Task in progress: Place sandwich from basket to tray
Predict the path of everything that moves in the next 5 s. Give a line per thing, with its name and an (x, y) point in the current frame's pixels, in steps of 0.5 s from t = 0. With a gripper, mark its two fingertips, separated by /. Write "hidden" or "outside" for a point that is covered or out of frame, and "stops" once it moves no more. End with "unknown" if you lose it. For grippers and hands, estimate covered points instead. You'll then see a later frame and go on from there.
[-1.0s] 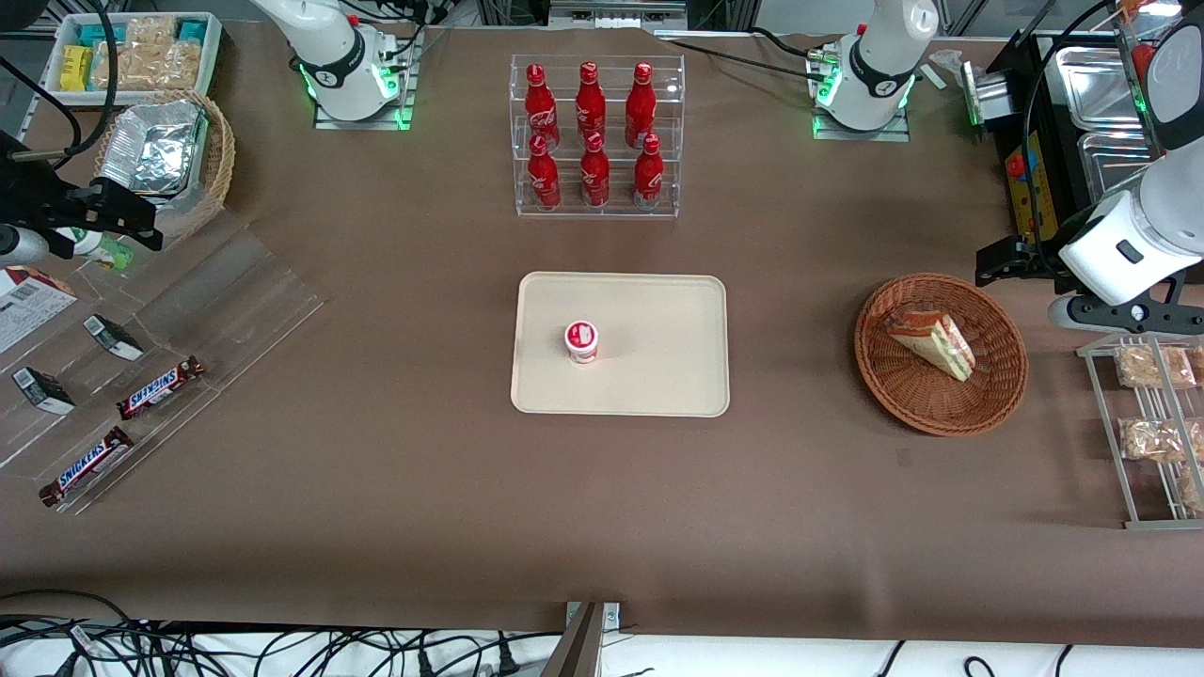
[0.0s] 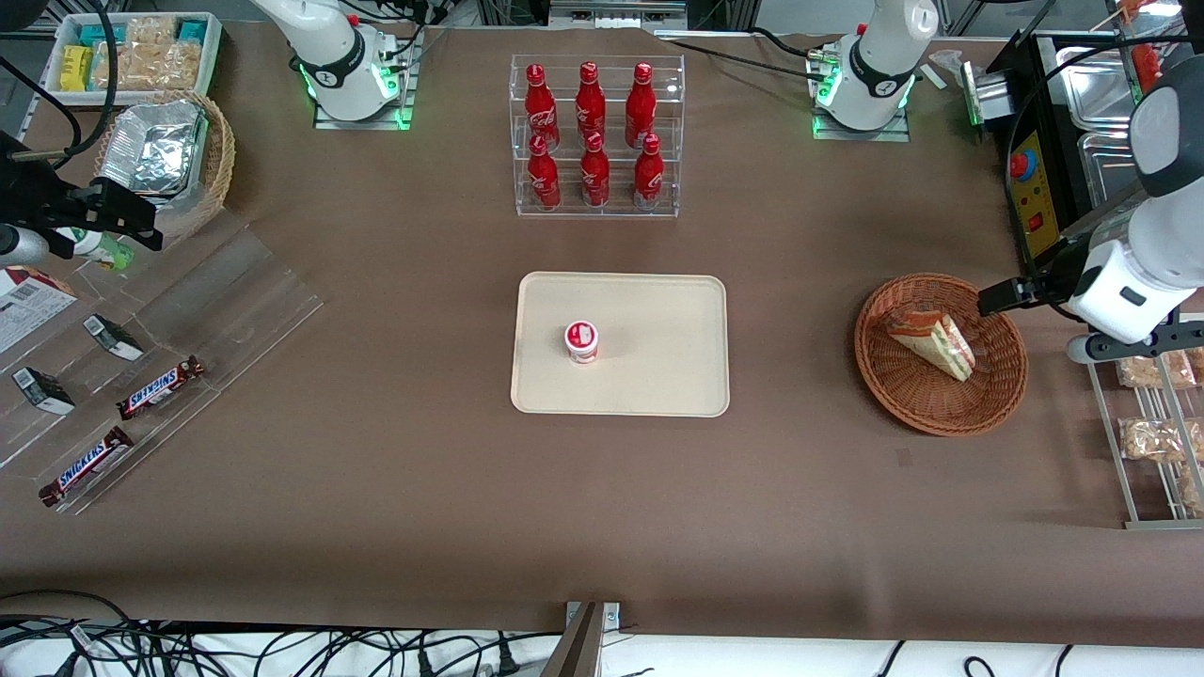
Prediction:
wrapped triangular sandwich: (935, 344) (935, 344) (935, 344) (935, 344) (935, 344) (936, 344) (944, 342) (949, 334) (920, 322) (871, 311) (800, 312)
gripper: (983, 309)/(1049, 298) (978, 334)/(1030, 306) (955, 349)/(993, 314) (941, 348)/(971, 310) (923, 349)/(949, 313) (924, 344)/(939, 323) (936, 337)/(941, 329) (959, 321)/(965, 314) (956, 301)/(966, 296) (872, 288)/(883, 287) (794, 272)/(804, 273)

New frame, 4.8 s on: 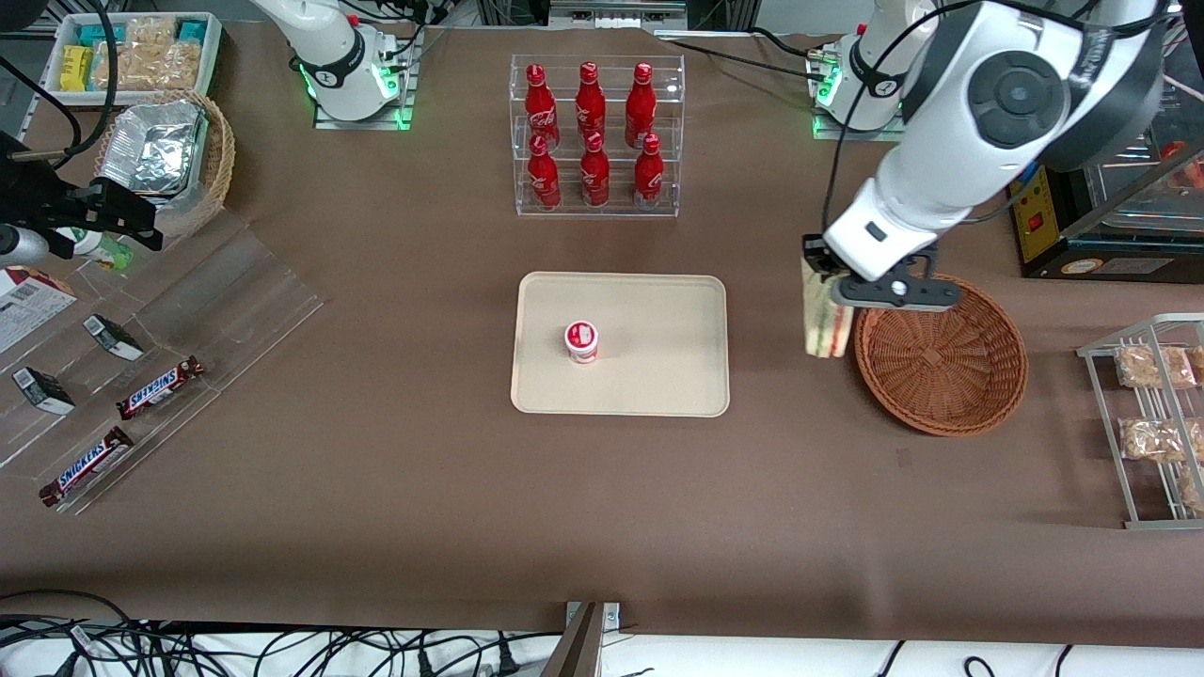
wrapped triangular sandwich: (826, 307) (771, 318) (716, 329) (684, 336) stops
gripper: (826, 278)/(836, 278) (763, 279)/(774, 280) (697, 306)/(706, 307) (681, 316)/(689, 317) (673, 320)/(681, 321) (669, 321)/(680, 321) (658, 324)/(702, 324) (689, 342)/(748, 332) (753, 360)/(815, 341) (818, 347)/(882, 329) (925, 293)/(999, 287)

